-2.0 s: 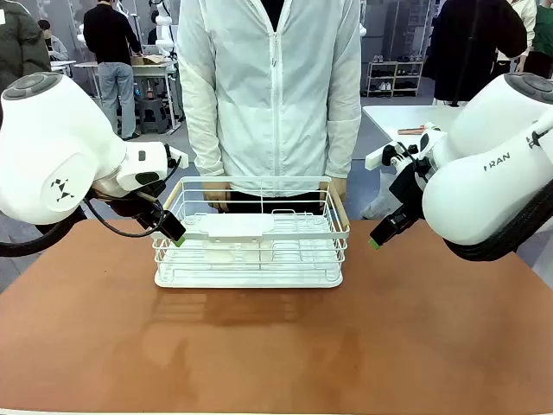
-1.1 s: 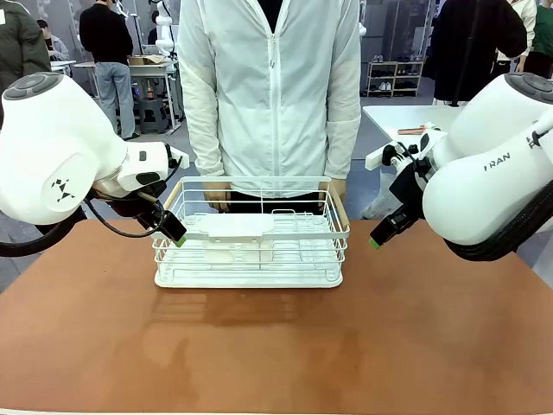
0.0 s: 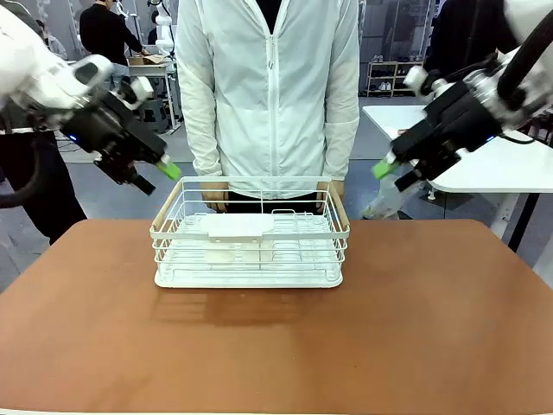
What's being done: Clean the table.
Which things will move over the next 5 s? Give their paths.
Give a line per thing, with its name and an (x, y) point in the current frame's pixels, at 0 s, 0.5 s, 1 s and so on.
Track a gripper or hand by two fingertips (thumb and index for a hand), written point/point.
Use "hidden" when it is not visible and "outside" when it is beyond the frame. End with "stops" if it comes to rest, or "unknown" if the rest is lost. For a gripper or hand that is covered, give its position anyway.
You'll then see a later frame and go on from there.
pink-handled lint roller: (422, 131) (422, 131) (422, 131) (422, 131) (422, 131) (422, 131) (422, 131) (424, 125) (430, 110) (320, 113) (242, 118)
hand on the left: (226, 202)/(224, 211) (226, 202)/(223, 212) (226, 202)/(223, 212) (229, 206)/(225, 215) (232, 210)/(228, 218) (247, 211)/(241, 220) (288, 197)/(282, 207) (320, 179)/(314, 187) (325, 171)/(319, 180) (299, 120)/(299, 135) (242, 109)/(245, 126)
hand on the right: (318, 202)/(321, 212) (317, 202)/(321, 212) (317, 202)/(321, 212) (319, 190)/(324, 199) (320, 178)/(327, 186) (350, 152)/(356, 159) (400, 121)/(409, 124) (415, 121)/(426, 119) (430, 102)/(440, 98) (325, 101)/(321, 107) (254, 107)/(244, 120)
robot's left gripper: (178, 181)/(155, 193) (77, 130)/(76, 162) outside outside outside outside stops
robot's right gripper: (394, 188)/(374, 176) (480, 179)/(480, 133) outside outside outside stops

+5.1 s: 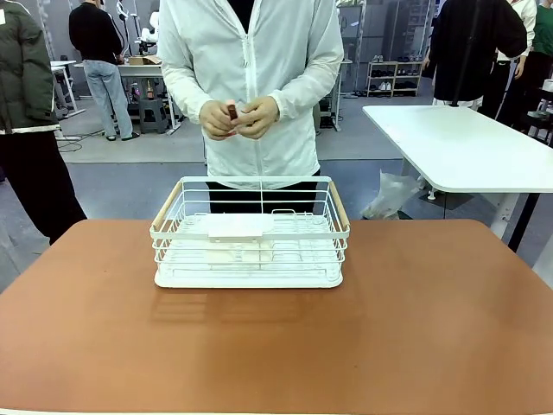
pink-handled lint roller: (230, 118) (130, 126) (110, 135) (109, 143) (104, 151) (100, 151) (97, 151) (95, 152) (94, 152) (96, 154) (99, 156)
hand on the left: (229, 109)/(232, 126) (127, 119)/(114, 128) (108, 127)/(88, 134) (107, 135)/(89, 141) (103, 143)/(85, 147) (98, 143)/(81, 148) (96, 142)/(78, 148) (94, 143)/(76, 149) (93, 143)/(75, 149) (96, 145)/(78, 150) (98, 146)/(80, 152)
hand on the right: (243, 108)/(232, 123) (334, 175)/(335, 185) (340, 200)/(344, 209) (336, 203)/(341, 212) (314, 206)/(319, 214) (320, 203)/(325, 213) stops
robot's left gripper: outside outside outside outside outside outside (6, 96)/outside (38, 104)/(16, 146) (54, 120)/(34, 161) (67, 122)/(50, 163) (74, 122)/(58, 163)

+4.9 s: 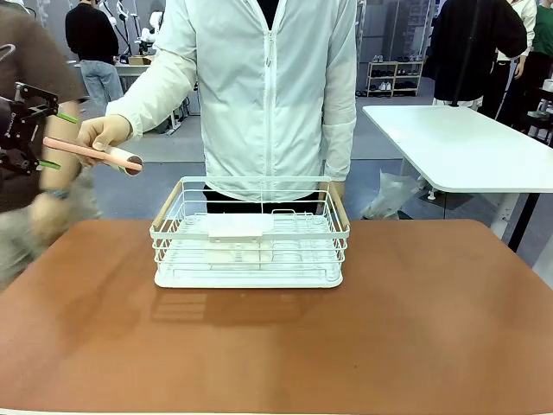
hand on the left: (98, 146)/(80, 152) (98, 146)/(80, 152) (98, 147)/(80, 152) (98, 147)/(80, 152) (97, 147)/(80, 152) (109, 154)/(92, 160) (161, 186)/(149, 195) (204, 201)/(200, 211) (220, 204)/(216, 213) (208, 202)/(198, 210) (189, 199)/(170, 205)
hand on the right: (321, 202)/(324, 212) (321, 202)/(324, 212) (321, 202)/(324, 212) (320, 202)/(324, 212) (320, 202)/(323, 212) (320, 202)/(324, 212) (319, 203)/(323, 213) (315, 205)/(319, 214) (319, 203)/(322, 213) (318, 202)/(330, 210) (316, 200)/(338, 207)
robot's left gripper: (73, 122)/(56, 163) (79, 124)/(63, 165) (84, 132)/(69, 168) (85, 138)/(76, 161) (82, 150)/(82, 150) (83, 149)/(82, 153) stops

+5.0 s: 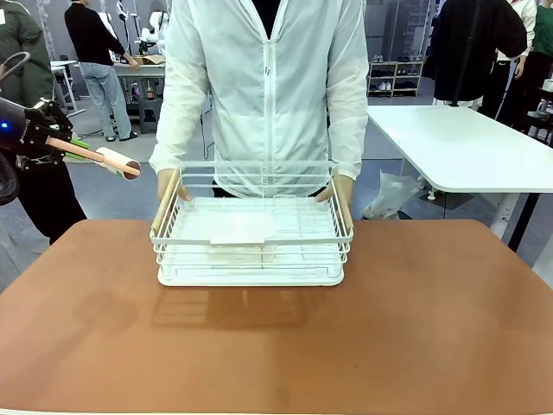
white wire dish rack: (252, 227) (294, 163) (302, 132) (290, 123) (260, 129) (250, 130) (257, 129) (266, 131) stops
pink-handled lint roller: (99, 158) (99, 158) (99, 158) (101, 158) (111, 158) (131, 184) (142, 205) (143, 210) (156, 224) (169, 236) (179, 239)
hand on the left: (189, 199)/(170, 205) (216, 151)/(197, 167) (225, 125)/(204, 144) (218, 117)/(201, 137) (204, 126)/(189, 138) (200, 125)/(187, 135) (206, 123)/(193, 134) (214, 125)/(201, 136) (211, 123)/(199, 134) (207, 124)/(197, 135) (205, 124)/(195, 135)
hand on the right: (316, 200)/(338, 207) (349, 154)/(368, 164) (356, 133)/(375, 143) (344, 126)/(361, 135) (311, 126)/(325, 135) (301, 125)/(314, 133) (310, 125)/(322, 133) (319, 126)/(331, 135) stops
robot's left gripper: (84, 147)/(81, 156) (84, 147)/(81, 156) (84, 147)/(81, 156) (84, 147)/(81, 156) (90, 143)/(85, 152) (130, 173)/(123, 179) (132, 195)/(125, 200) (134, 195)/(128, 200) (146, 210)/(140, 215) (162, 221)/(155, 225) (174, 224)/(168, 228)

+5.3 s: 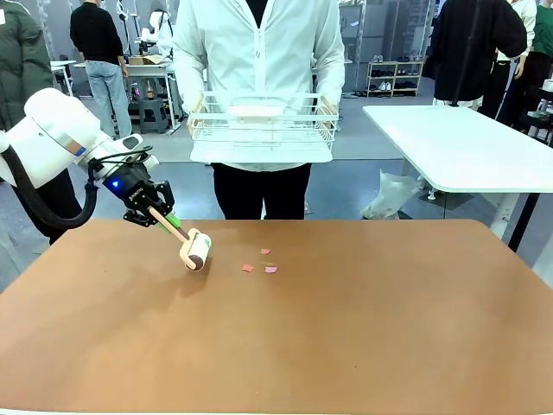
pink-handled lint roller: (185, 240) (190, 247) (198, 250) (207, 252) (222, 252) (236, 252) (248, 252) (258, 252) (268, 252) (274, 252) (273, 252)
red paper scrap: (248, 268) (248, 268) (248, 268) (248, 268) hidden hidden hidden hidden (276, 255) (285, 253) (284, 257)
robot's left gripper: (178, 227)/(172, 231) (183, 234)/(177, 238) (190, 236)/(184, 241) (199, 239)/(193, 244) (207, 240)/(202, 244) (225, 239)/(220, 244) (240, 240)/(235, 244) (251, 240)/(245, 245) (260, 241)/(254, 245) (266, 239)/(260, 243) (266, 238)/(259, 242)

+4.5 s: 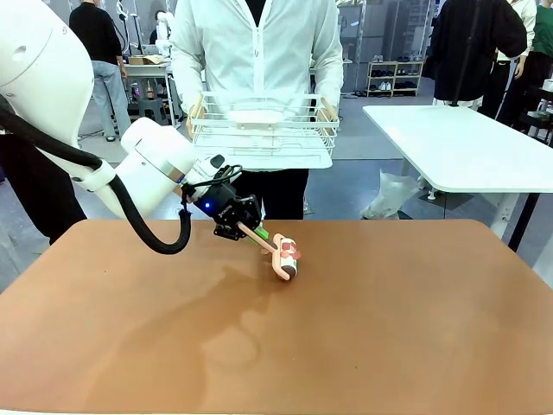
pink-handled lint roller: (274, 252) (273, 252) (247, 227) (216, 214) (202, 214) (207, 222) (214, 234) (230, 237) (251, 238) (263, 239) (267, 236)
red paper scrap: (285, 253) (284, 257) (258, 231) (227, 218) (213, 217) (218, 225) (226, 234) hidden hidden (272, 242) (280, 240)
robot's left gripper: (266, 239)/(260, 243) (266, 238)/(259, 242) (244, 207)/(238, 213) (204, 197)/(198, 203) (192, 202)/(187, 207) (198, 211)/(192, 215) (205, 225)/(200, 229) (223, 226)/(217, 230) (244, 227)/(238, 231) (255, 227)/(249, 232) (264, 226)/(258, 230)

